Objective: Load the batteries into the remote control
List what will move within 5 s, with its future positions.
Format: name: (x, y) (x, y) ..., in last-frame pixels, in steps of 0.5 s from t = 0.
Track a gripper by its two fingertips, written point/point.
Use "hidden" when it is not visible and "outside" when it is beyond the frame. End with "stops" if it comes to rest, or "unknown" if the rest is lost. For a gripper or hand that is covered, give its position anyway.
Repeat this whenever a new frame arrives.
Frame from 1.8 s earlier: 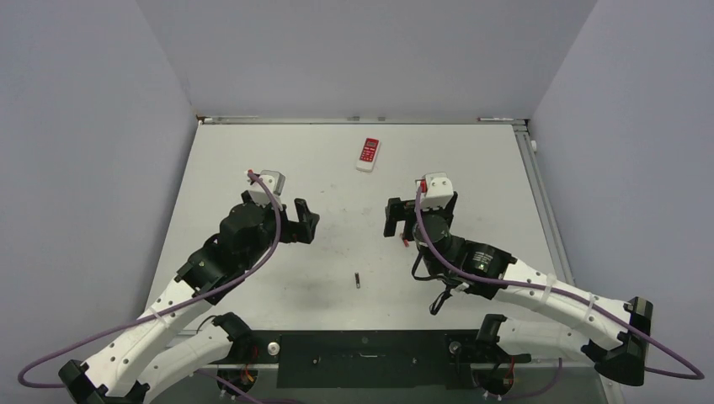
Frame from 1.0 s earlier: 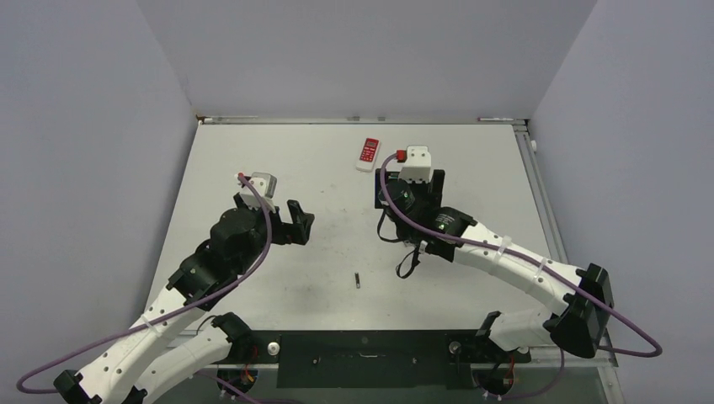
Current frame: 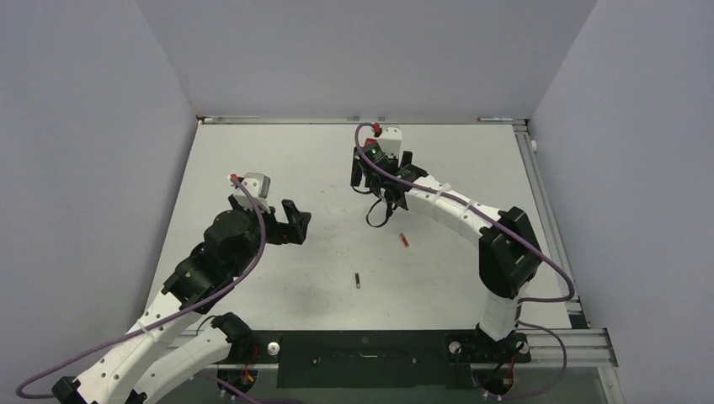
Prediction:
red and white remote control: (368, 154) hidden hidden hidden hidden hidden hidden hidden hidden (376, 198) (375, 212)
left gripper: (287, 200)/(311, 214) (286, 199)/(311, 214) (286, 199)/(310, 213) (282, 197)/(308, 212) (279, 195)/(306, 210) (277, 194)/(304, 209) (275, 194)/(302, 208) (275, 193)/(300, 207) (277, 195)/(303, 209) (284, 197)/(311, 213) (295, 204)/(325, 224)
right gripper: (355, 183)/(402, 179) (351, 174)/(394, 171) (346, 164)/(387, 163) (348, 163)/(386, 162) (349, 163)/(384, 163) (349, 163)/(379, 164) (350, 166)/(376, 167) (352, 170)/(376, 173) (358, 177)/(376, 180) (366, 197)/(380, 204) (373, 225)/(387, 235)

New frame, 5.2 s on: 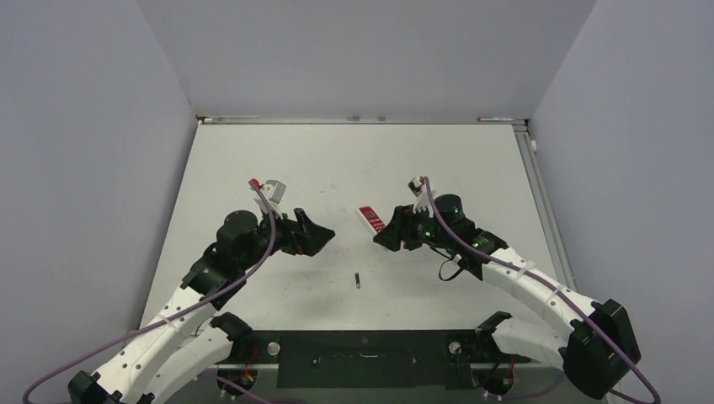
red and white remote control: (375, 225) (368, 235) (357, 243) (350, 253) (348, 254) (348, 254) (344, 253) (341, 253) (337, 253) (331, 257) (331, 257)
left gripper: (301, 209)/(335, 232) (318, 223)/(344, 240) (340, 234)/(344, 238) (342, 233)/(341, 237) (341, 234)/(339, 239) (341, 234)/(339, 239) (338, 233)/(336, 238) (334, 233)/(333, 239) (332, 235)/(331, 244) (330, 238)/(328, 250) (329, 239)/(327, 251)
right gripper: (374, 239)/(392, 250) (369, 246)/(385, 256) (361, 255)/(371, 262) (354, 264)/(362, 271) (352, 266)/(359, 273) (351, 267)/(361, 275) (346, 270)/(370, 284) (339, 278)/(366, 300) (331, 270)/(347, 304) (333, 268)/(349, 294) (337, 268)/(349, 285)

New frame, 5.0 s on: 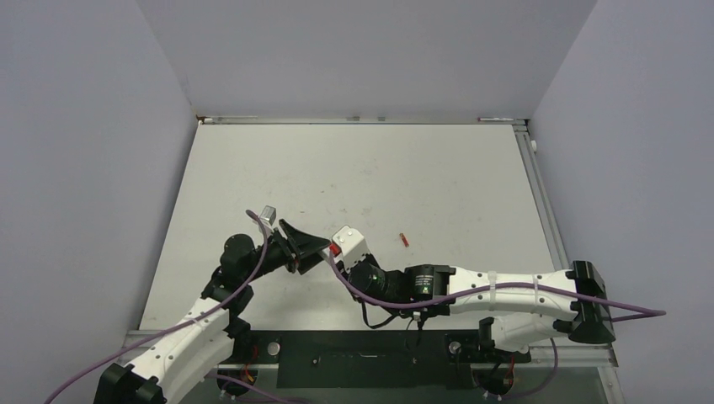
red and white remote control: (331, 257) (353, 245) (361, 243) (360, 257) (357, 273) (355, 280) (354, 283) (352, 282) (348, 276) (347, 269) (346, 266)
white battery cover: hidden (364, 261) (372, 258) (374, 270) (372, 284) (371, 290) (370, 293) (369, 292) (367, 284) (366, 273) (365, 269)
left gripper: (329, 239)/(327, 251) (330, 241)/(329, 257) (334, 250)/(328, 261) (339, 261)/(334, 269) (342, 271)/(339, 277) (342, 277)/(340, 282) (342, 279)/(340, 283) (341, 278)/(339, 283) (338, 273)/(336, 278) (337, 267)/(335, 271) (336, 264)/(334, 269)
right gripper: (337, 268)/(349, 285) (363, 259)/(371, 271) (370, 257)/(379, 266) (371, 269)/(377, 275) (369, 281)/(373, 286) (369, 287)/(373, 291) (368, 290)/(372, 294) (367, 289)/(371, 295) (369, 281)/(373, 286) (372, 267)/(375, 272) (368, 264)/(371, 269)

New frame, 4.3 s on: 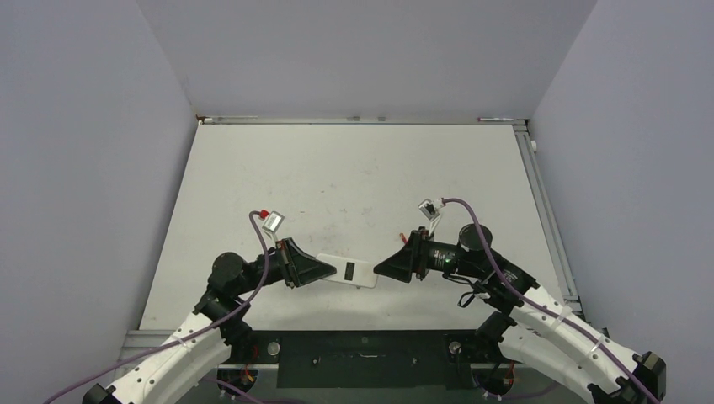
right gripper: (374, 268)/(376, 272) (370, 265)/(372, 270) (366, 262)/(369, 268) (363, 260)/(366, 266) (365, 260)/(368, 266) (368, 261)/(370, 267) (366, 266)/(368, 270) stops

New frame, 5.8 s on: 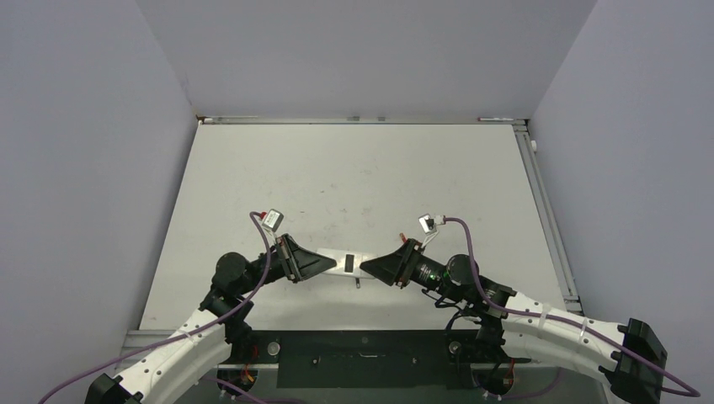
red and white remote control: (347, 263) (347, 262) (346, 264) (345, 265) (343, 264) (340, 265) (337, 267) (334, 271) stops
white battery cover: (367, 264) (368, 264) (372, 266) (378, 268) (386, 298) (405, 328) (414, 342) (414, 342) hidden hidden hidden
left gripper: (337, 261)/(335, 266) (337, 261)/(335, 266) (336, 262)/(334, 266) (336, 263)/(334, 268) (334, 262)/(333, 266) (333, 263)/(331, 267) (331, 265)/(328, 270) (327, 269)/(325, 273) stops
right gripper: (360, 263)/(363, 268) (361, 262)/(363, 267) (368, 265)/(370, 269) (375, 268)/(378, 273) (386, 262)/(390, 269) (392, 260)/(403, 274) (396, 280)/(412, 294) (398, 318)/(419, 326) (399, 338)/(422, 343) stops

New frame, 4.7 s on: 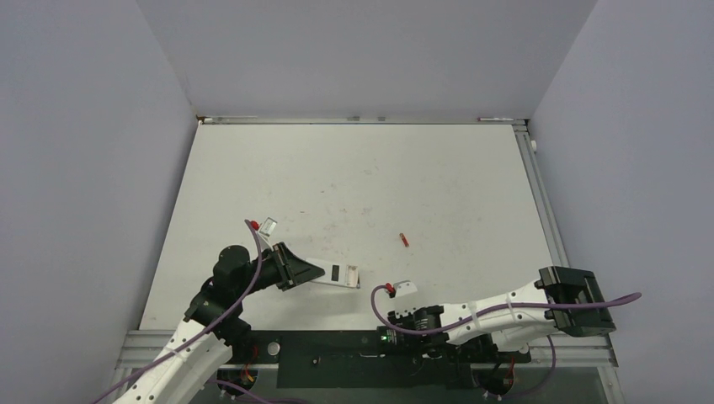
right gripper: (397, 344)/(422, 348) (398, 344)/(423, 347) (399, 344)/(424, 346) (403, 344)/(426, 345) (406, 344)/(428, 345) (406, 343)/(429, 344) (406, 342)/(430, 343) (408, 319)/(433, 320) (413, 335)/(438, 330) (416, 341)/(440, 335) (417, 339)/(439, 335)

